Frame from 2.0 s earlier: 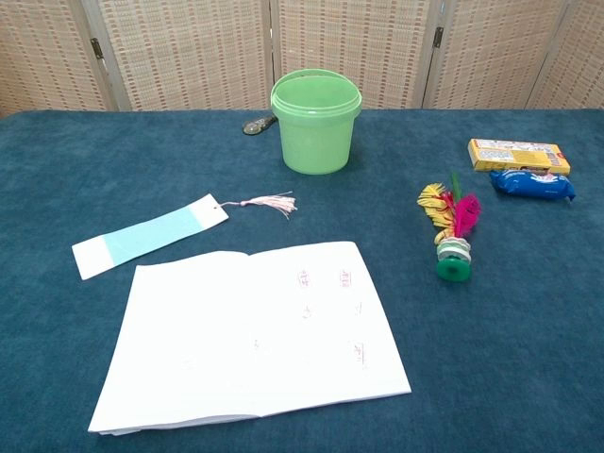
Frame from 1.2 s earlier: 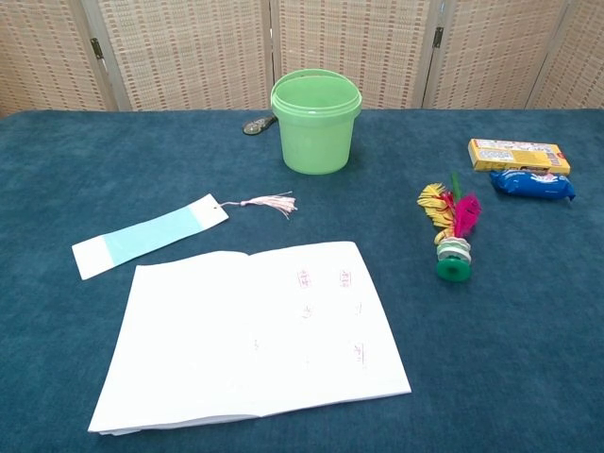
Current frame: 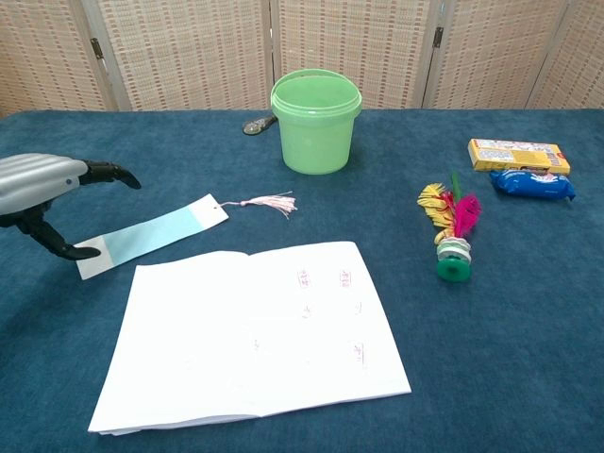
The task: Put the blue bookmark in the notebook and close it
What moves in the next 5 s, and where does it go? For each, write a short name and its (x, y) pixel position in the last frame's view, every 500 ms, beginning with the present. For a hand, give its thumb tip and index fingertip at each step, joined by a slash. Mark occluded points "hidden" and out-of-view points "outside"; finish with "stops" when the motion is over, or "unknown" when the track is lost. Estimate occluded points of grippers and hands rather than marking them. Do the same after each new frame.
blue bookmark with pink tassel: (153, 235) (153, 235) (153, 234) (152, 227) (150, 224) (150, 223) (150, 223) (150, 223) (151, 222) (152, 220) (156, 205)
silver and black robot hand: (98, 252)/(139, 187) (108, 271)/(147, 208) (106, 271)/(144, 209) (98, 257)/(132, 199) (96, 225)/(127, 171) (98, 233)/(129, 184) (109, 243)/(135, 201) (118, 243)/(142, 205) (125, 240)/(144, 207) (126, 238)/(143, 207) (126, 222)/(148, 189)

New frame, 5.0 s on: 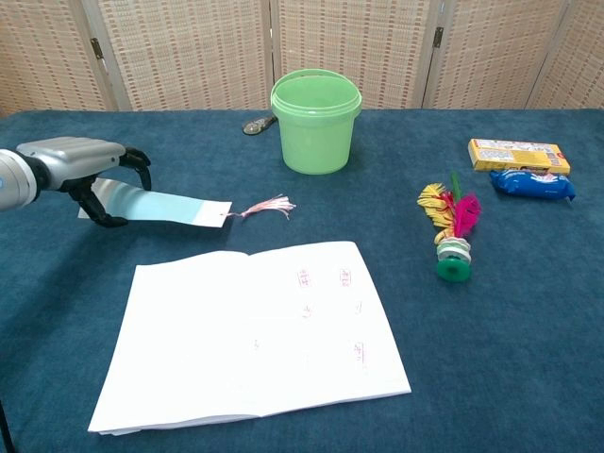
blue bookmark with pink tassel: (156, 205) (206, 195) (280, 208) (335, 351) (323, 352) (314, 324) (298, 321) (288, 325) (292, 323) stops
silver and black robot hand: (126, 222)/(148, 189) (163, 212)/(196, 173) (213, 223)/(267, 172) (253, 330)/(327, 280) (265, 333)/(328, 299) (266, 305)/(321, 277) (251, 295)/(306, 273) (240, 295)/(299, 275) (236, 287)/(310, 261) (206, 262)/(249, 253) (197, 276)/(236, 268)

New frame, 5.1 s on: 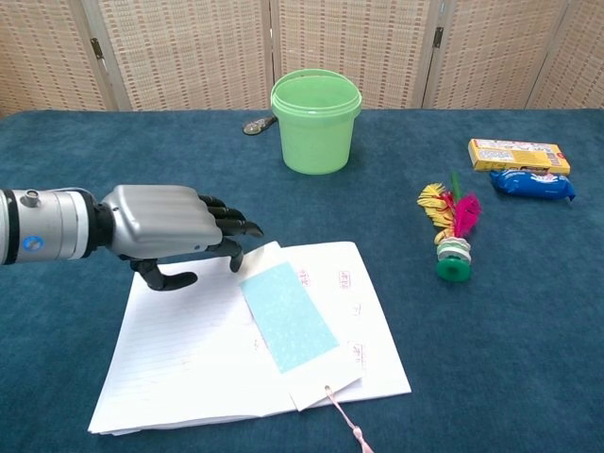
silver and black robot hand: (195, 277)/(234, 270) (218, 284)/(254, 275) (241, 309)/(287, 299) (272, 345)/(323, 335) (297, 369)/(346, 358) (315, 377)/(363, 364) (302, 390)/(353, 377) (291, 396)/(344, 384) (287, 404)/(342, 390) (285, 412)/(342, 397) (276, 406)/(333, 392)

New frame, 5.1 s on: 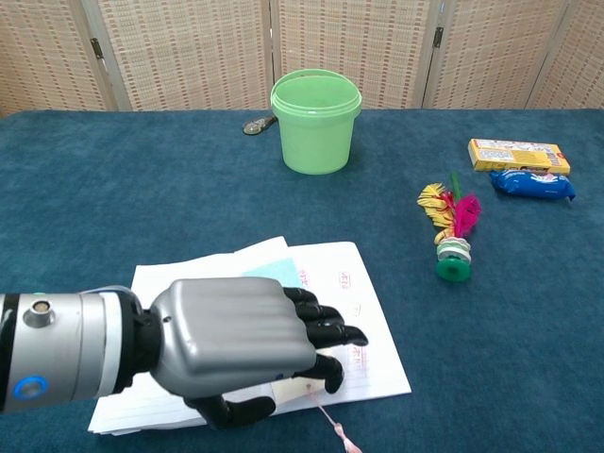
blue bookmark with pink tassel: (286, 319) (286, 319) (286, 319) (286, 319) (286, 319) (291, 327) stops
silver and black robot hand: (274, 405)/(330, 391) (247, 272)/(284, 248) (221, 247)/(239, 231) (235, 253)/(251, 236) (246, 260)/(261, 241) (260, 260)/(275, 241) (266, 287)/(308, 243) (277, 354)/(357, 277) (293, 412)/(389, 330) (301, 415)/(396, 340) (309, 417)/(404, 344)

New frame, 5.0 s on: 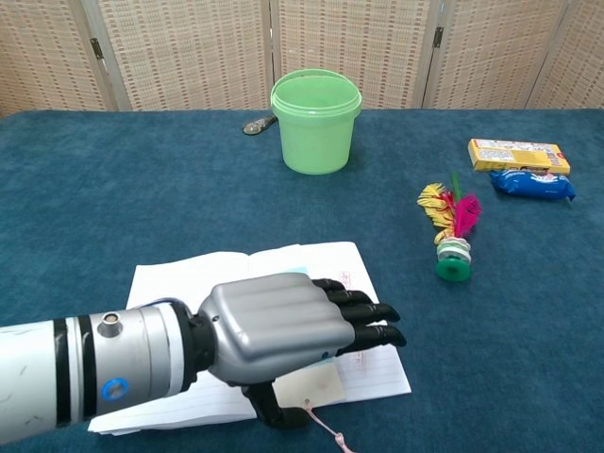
silver and black robot hand: (309, 417)/(404, 344) (295, 442)/(377, 388) (284, 442)/(359, 392) (276, 440)/(344, 396) (269, 438)/(332, 397) (258, 409)/(331, 357) (206, 339)/(291, 271) (127, 325)/(213, 251) (63, 378)/(160, 304) (65, 409)/(161, 335) (90, 418)/(184, 342)

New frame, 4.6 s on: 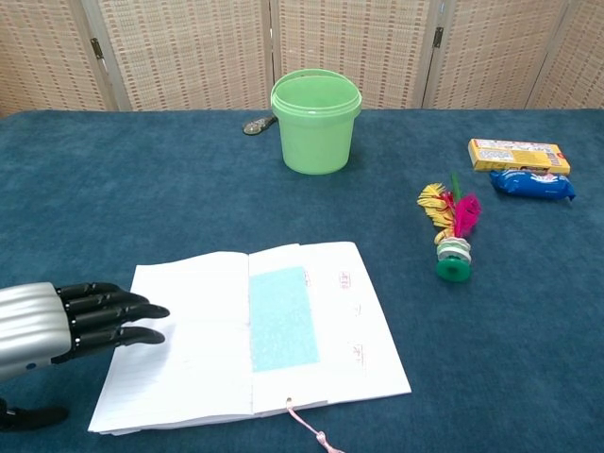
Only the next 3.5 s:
blue bookmark with pink tassel: (283, 327) (286, 326) (294, 322) (306, 312) (313, 307) (314, 308) hidden hidden
white notebook with yellow spine: (251, 336) (253, 336) (260, 330) (285, 311) (322, 295) (342, 297) (343, 305) (343, 305)
silver and black robot hand: (67, 413)/(162, 340) (96, 419)/(190, 342) (128, 401)/(220, 313) (184, 331)/(265, 231) (266, 274)/(338, 173) (307, 250)/(375, 150) (196, 209)/(240, 112) (58, 191)/(84, 99)

